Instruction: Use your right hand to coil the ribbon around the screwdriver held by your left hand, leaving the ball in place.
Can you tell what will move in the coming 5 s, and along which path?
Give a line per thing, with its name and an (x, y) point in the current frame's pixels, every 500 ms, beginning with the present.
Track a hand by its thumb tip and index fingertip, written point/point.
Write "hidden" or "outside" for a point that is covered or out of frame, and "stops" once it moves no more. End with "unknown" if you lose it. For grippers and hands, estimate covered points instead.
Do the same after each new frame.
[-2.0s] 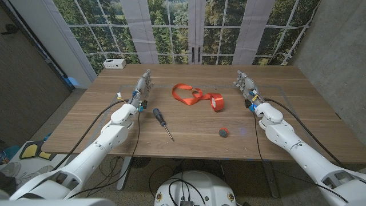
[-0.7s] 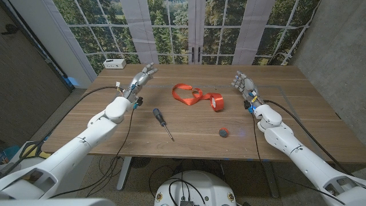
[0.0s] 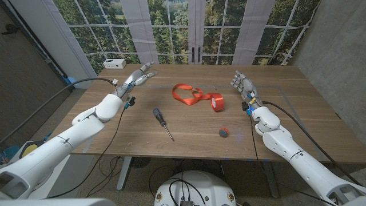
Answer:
left robot hand: (158, 73)/(153, 63) (157, 78)/(154, 66) (157, 84)/(156, 72) (157, 89)/(159, 78) (156, 97)/(160, 85) (154, 104)/(160, 91) (152, 108)/(160, 95) (151, 111)/(160, 99) (152, 113)/(163, 101) (154, 115)/(166, 104) (155, 117)/(167, 107)

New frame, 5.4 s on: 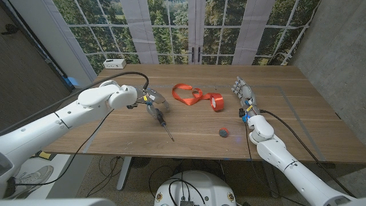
screwdriver with dark handle: (162, 122) (162, 122) (163, 122) (165, 121) (165, 121) (165, 119) (164, 115) (164, 112) stops
left robot hand: (156, 118)/(169, 109) (157, 119)/(168, 112) (158, 120)/(167, 114) (159, 121)/(165, 116) (159, 121)/(165, 116) (158, 119)/(164, 114) (156, 116)/(163, 111) (156, 113)/(162, 108) stops
right robot hand: (232, 89)/(238, 77) (232, 89)/(238, 77) (233, 89)/(239, 77) (233, 90)/(240, 78) (234, 89)/(240, 77) (235, 90)/(240, 78) (234, 90)/(237, 79) (228, 89)/(232, 81) (223, 89)/(228, 82) (219, 91)/(226, 84) (216, 94)/(225, 86)

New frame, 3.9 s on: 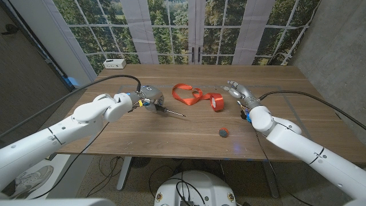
right robot hand: (224, 88)/(228, 82) (220, 91)/(227, 84) (216, 93)/(225, 86) (213, 96)/(224, 88) (211, 99)/(222, 92) (211, 100)/(222, 94) (212, 101)/(222, 95) (213, 101)/(222, 95) (213, 102)/(222, 94) (211, 101)/(220, 93) (210, 93)/(219, 86)

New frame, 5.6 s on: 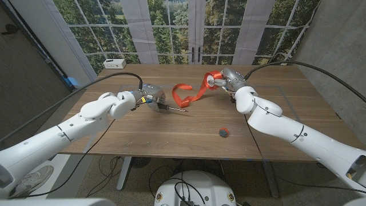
screwdriver with dark handle: (166, 107) (169, 105) (172, 102) (173, 98) (174, 95) (175, 92) (175, 88) (176, 84) (177, 80) (180, 75) (182, 70)
red ribbon on a spool: (201, 88) (201, 79) (199, 72) (195, 68) (192, 64) (190, 61) (190, 59) (190, 56) (193, 55) (201, 57) (208, 65)
left robot hand: (158, 110)/(164, 104) (162, 109)/(167, 102) (165, 106)/(170, 99) (167, 103)/(171, 96) (168, 101)/(171, 93) (169, 98)/(172, 90) (170, 94)/(172, 86) (171, 90)/(173, 82) (172, 85)/(174, 77) (174, 80)/(177, 73) (177, 76)/(179, 68)
right robot hand: (208, 82)/(218, 74) (204, 71)/(215, 62) (199, 62)/(210, 53) (193, 57)/(204, 48) (189, 52)/(200, 42) (188, 49)/(199, 37) (188, 47)/(200, 35) (188, 46)/(201, 34) (192, 46)/(205, 34) (201, 52)/(214, 38) (210, 63)/(225, 52)

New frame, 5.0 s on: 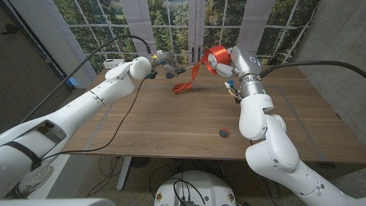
screwdriver with dark handle: (182, 70) (184, 68) (184, 66) (186, 66) (187, 65) (188, 67) (186, 70) (186, 73) (188, 76) (187, 78) (187, 81)
red ribbon on a spool: (208, 65) (207, 75) (206, 83) (205, 85) (203, 85) (202, 83) (202, 81) (202, 78) (201, 76) (199, 74) (197, 72)
left robot hand: (177, 76)/(179, 68) (179, 73)/(181, 65) (180, 72)/(181, 64) (181, 72)/(183, 64) (183, 72)/(184, 63) (183, 74)/(184, 65) (181, 77)/(182, 68) (180, 80)/(182, 71) (181, 82)/(184, 74) (180, 85)/(183, 76) (180, 87)/(182, 79)
right robot hand: (210, 63)/(225, 52) (212, 81)/(226, 70) (215, 94)/(227, 85) (215, 101)/(226, 93) (212, 100)/(223, 92) (210, 94)/(220, 87) (210, 87)/(218, 80) (212, 80)/(219, 73) (210, 72)/(218, 65) (206, 67)/(214, 58) (202, 61)/(209, 52)

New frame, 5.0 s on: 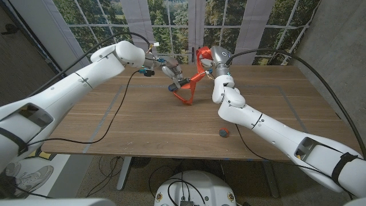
screwdriver with dark handle: (187, 81) (188, 80) (188, 80) (188, 80) (189, 79) (190, 78) (191, 75) (193, 73) (195, 71) (197, 69) (198, 69)
red ribbon on a spool: (197, 72) (196, 69) (194, 66) (193, 62) (197, 58) (204, 56) (210, 61) (214, 68) (219, 76) (221, 82) (220, 87)
left robot hand: (180, 87)/(182, 79) (180, 87)/(183, 79) (181, 86)/(184, 78) (182, 86)/(184, 78) (182, 85)/(184, 77) (183, 84)/(186, 76) (185, 82)/(188, 73) (187, 79)/(190, 71) (190, 77)/(192, 68) (192, 75)/(194, 67) (193, 75)/(194, 66)
right robot hand: (202, 61)/(209, 52) (200, 58)/(207, 47) (198, 54)/(204, 42) (196, 51)/(203, 37) (200, 50)/(208, 35) (209, 52)/(218, 36) (216, 62)/(227, 46) (224, 74)/(236, 59) (230, 87)/(243, 74) (233, 96)/(246, 87) (231, 104)/(244, 98)

